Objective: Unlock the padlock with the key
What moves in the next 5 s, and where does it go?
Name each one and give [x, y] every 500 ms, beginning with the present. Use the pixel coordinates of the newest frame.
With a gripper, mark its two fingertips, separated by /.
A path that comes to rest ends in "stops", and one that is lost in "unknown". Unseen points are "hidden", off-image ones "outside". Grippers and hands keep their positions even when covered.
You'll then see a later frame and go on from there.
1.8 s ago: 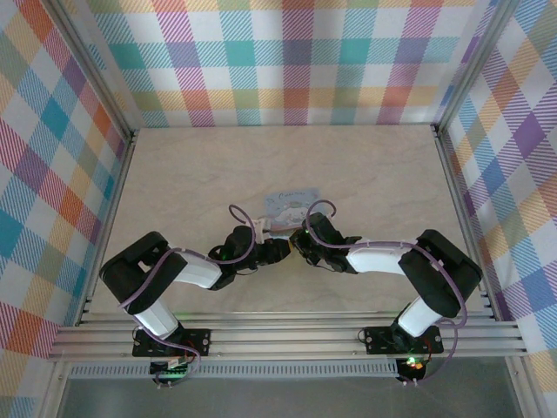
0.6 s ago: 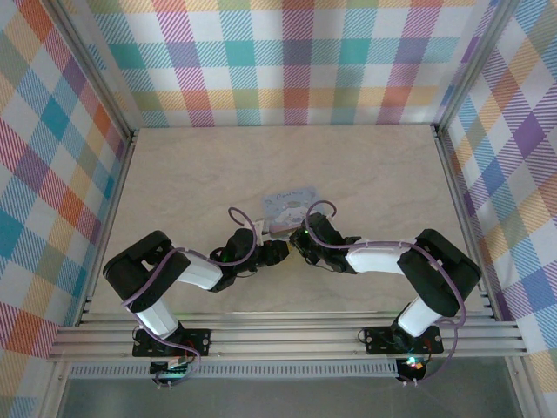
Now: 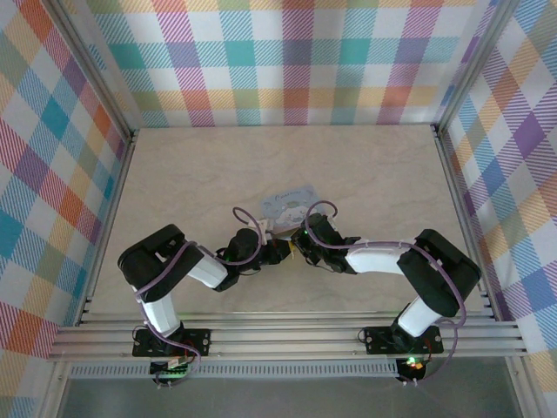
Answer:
light blue cartoon tin box: [292, 212] [292, 219] [290, 221] [286, 217] [284, 215] [282, 215] [280, 215] [280, 216] stops
robot's left gripper: [292, 245]/[292, 245] [295, 255]/[295, 255] [285, 257]/[285, 257] [282, 253]/[282, 253] [278, 247]/[278, 247] [279, 247]/[279, 247] [279, 247]/[279, 247] [275, 246]/[275, 246] [278, 252]/[278, 252] [279, 254]/[279, 254] [278, 248]/[284, 255]
robot's right gripper: [294, 238]/[296, 241] [296, 247]/[298, 250] [293, 243]/[304, 252] [295, 241]/[306, 251] [285, 242]/[295, 251] [281, 238]/[290, 247] [280, 237]/[285, 242] [277, 235]/[288, 247] [279, 237]/[289, 248] [285, 243]/[286, 245] [291, 240]/[292, 241]

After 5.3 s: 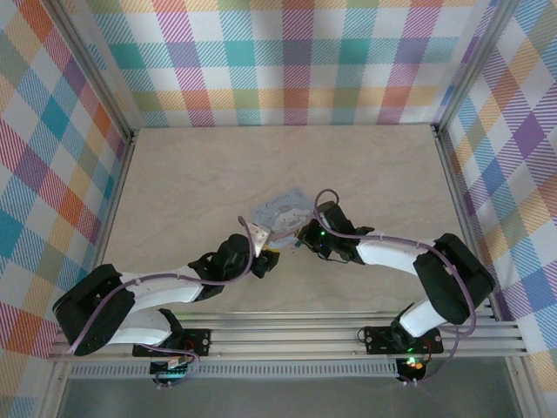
small blue padlock: [298, 242] [301, 238] [298, 236] [312, 237] [313, 237] [275, 281] stops
small metal key: [293, 250] [295, 245] [292, 243] [305, 244] [307, 243] [274, 294] stops
robot's left gripper: [267, 244]/[277, 250] [259, 243]/[269, 249] [256, 244]/[266, 250] [253, 245]/[264, 251] [238, 242]/[254, 248] [206, 239]/[236, 238] [200, 240]/[232, 240] [176, 203]/[209, 203] [164, 220]/[195, 214] [173, 204]/[202, 200] [174, 206]/[203, 202]
robot's right gripper: [300, 237]/[301, 238] [303, 234]/[305, 235] [301, 230]/[302, 231] [314, 232]/[315, 233] [314, 230]/[315, 232] [273, 275]/[275, 275] [272, 263]/[296, 261] [346, 215]/[378, 217] [370, 222]/[403, 222] [376, 210]/[406, 212] [374, 196]/[404, 198]

